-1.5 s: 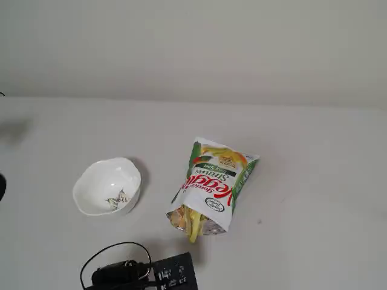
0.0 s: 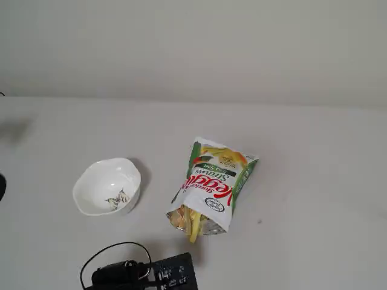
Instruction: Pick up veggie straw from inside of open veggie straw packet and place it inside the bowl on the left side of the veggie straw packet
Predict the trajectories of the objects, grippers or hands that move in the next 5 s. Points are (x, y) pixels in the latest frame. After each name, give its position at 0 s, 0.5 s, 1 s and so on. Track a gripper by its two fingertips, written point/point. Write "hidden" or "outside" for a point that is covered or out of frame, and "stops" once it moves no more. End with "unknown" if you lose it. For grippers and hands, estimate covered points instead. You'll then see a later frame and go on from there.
yellow veggie straw: (195, 225) (195, 225) (195, 225) (195, 225) (195, 225) (195, 225) (196, 225) (198, 226) (202, 228) (199, 227) (171, 227)
black robot gripper: outside outside outside outside (168, 246)/(178, 253) (178, 233)/(191, 243) (188, 228)/(201, 238) (194, 229)/(206, 237) (198, 230)/(205, 235) (195, 228)/(200, 233) (168, 226)/(174, 231)

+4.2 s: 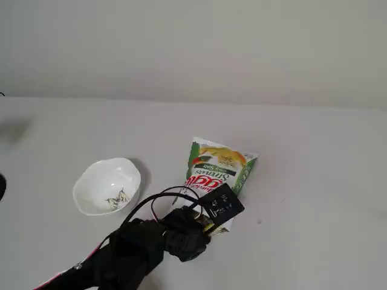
yellow veggie straw: (203, 229) (196, 226) (155, 227) (105, 193) (98, 185) (116, 200) stops
black robot gripper: (199, 230)/(204, 234) (192, 227)/(197, 231) (152, 225)/(158, 230) (100, 194)/(106, 198) (92, 187)/(97, 192) (89, 181)/(104, 195) (86, 173)/(102, 185) (90, 221)/(105, 232) (93, 259)/(108, 269) outside outside

